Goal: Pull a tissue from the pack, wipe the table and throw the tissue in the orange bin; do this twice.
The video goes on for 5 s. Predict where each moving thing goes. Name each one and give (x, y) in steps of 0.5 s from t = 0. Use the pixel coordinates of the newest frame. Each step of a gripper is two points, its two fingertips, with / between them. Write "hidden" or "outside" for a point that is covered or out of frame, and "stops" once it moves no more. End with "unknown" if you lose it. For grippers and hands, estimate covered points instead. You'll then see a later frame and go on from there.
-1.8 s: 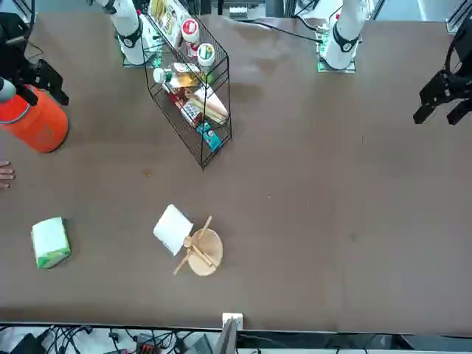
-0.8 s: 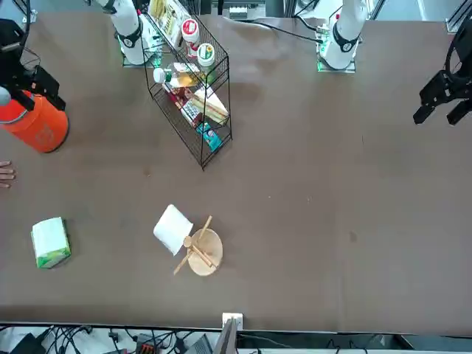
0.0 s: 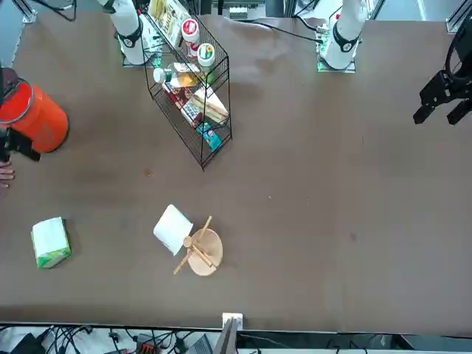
left gripper: (38, 159)/(6, 159) (32, 197)/(3, 204) (30, 230)/(4, 240) (39, 239)/(17, 251) (45, 240)/(26, 251) (48, 243)/(31, 254) (49, 246)/(33, 255) (51, 248)/(35, 257) (51, 249)/(36, 257) (50, 250)/(38, 257) (49, 251)/(41, 256)

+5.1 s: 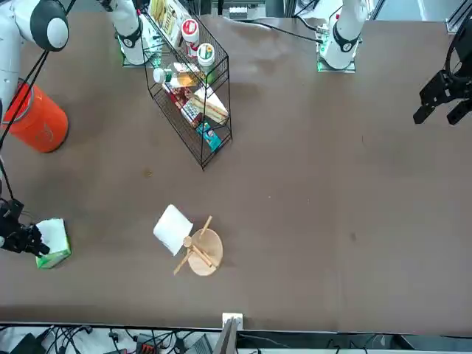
white tissue: (49, 236) (47, 237) (42, 237) (28, 229) (26, 217) (23, 205) (35, 195) (52, 185) (71, 172) (95, 162) (118, 159)
left gripper: (49, 251)/(42, 256) (46, 252)/(41, 256) (41, 252)/(37, 257) (27, 242)/(23, 246) (21, 225)/(18, 230) (15, 208)/(13, 214) (25, 195)/(23, 200) (40, 182)/(38, 187) (65, 172)/(63, 177) (93, 165)/(91, 169) (112, 162)/(111, 166)

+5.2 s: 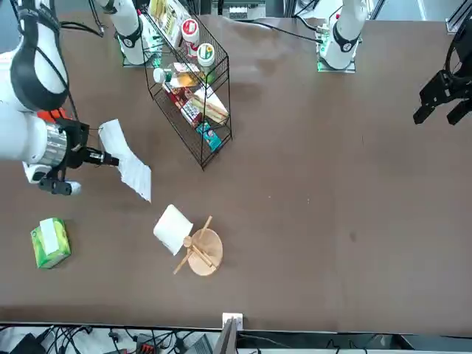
white tissue: (127, 160) (131, 164) (135, 167) (139, 170) (141, 173) (142, 175) (145, 176) (148, 178) (150, 179) stops
left gripper: (119, 161)/(118, 164) (125, 166)/(124, 170) (131, 171)/(130, 175) (137, 176)/(136, 180) (143, 180)/(142, 184) (145, 184)/(144, 187) (147, 186)/(146, 190) (150, 186)/(150, 190) (154, 187)/(153, 191) (157, 189)/(156, 192) (161, 190)/(159, 192)

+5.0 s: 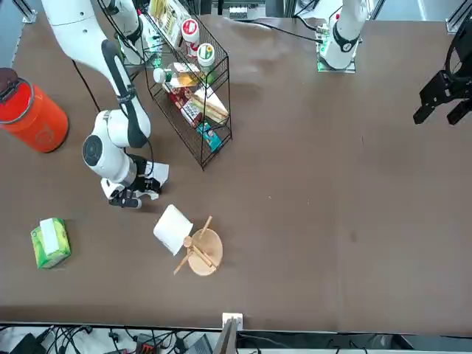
white tissue: (152, 179) (152, 179) (151, 179) (151, 179) (150, 179) (146, 176) (141, 170) (143, 163) (150, 159) (147, 164) (136, 163)
left gripper: (161, 190)/(159, 192) (162, 189)/(160, 192) (160, 189)/(158, 192) (158, 188)/(157, 192) (156, 188)/(155, 192) (150, 184)/(149, 187) (142, 175)/(141, 179) (143, 167)/(142, 171) (151, 160)/(150, 164) (146, 166)/(145, 170) (133, 166)/(132, 170)

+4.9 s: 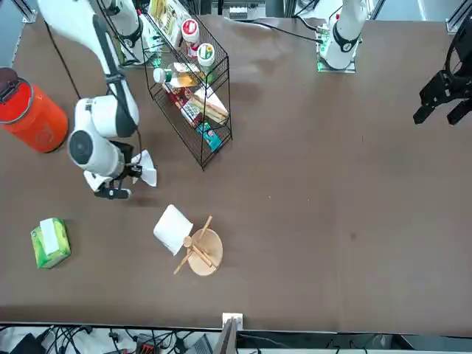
white tissue: (145, 168) (111, 148) (72, 133) (47, 118) (29, 104) (10, 89) (9, 89) hidden hidden hidden hidden
left gripper: (142, 170)/(141, 174) (107, 152)/(107, 156) (67, 137)/(67, 141) (42, 123)/(41, 128) (23, 110)/(22, 114) (4, 97)/(2, 101) (2, 98)/(0, 103) (10, 101)/(3, 109) (18, 105)/(5, 115) (12, 117)/(1, 129) (22, 163)/(2, 178)

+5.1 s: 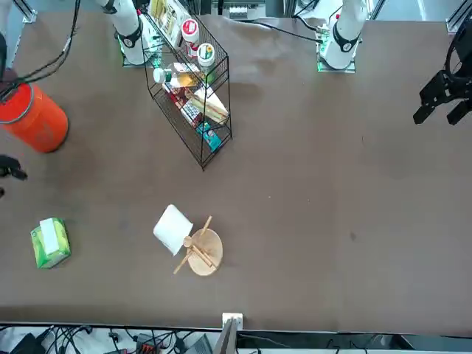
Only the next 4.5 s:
white tissue: (49, 236) (49, 236) (49, 236) (49, 236) (48, 236) (44, 235) (36, 230) (42, 219) (70, 195) (89, 182)
left gripper: (26, 177)/(3, 193) (44, 218)/(26, 229) (51, 230)/(37, 237) (55, 234)/(44, 237) (49, 235)/(46, 237) (46, 232)/(42, 235) (35, 225)/(32, 228) (45, 210)/(42, 213) (75, 185)/(74, 189) (95, 173)/(94, 176)

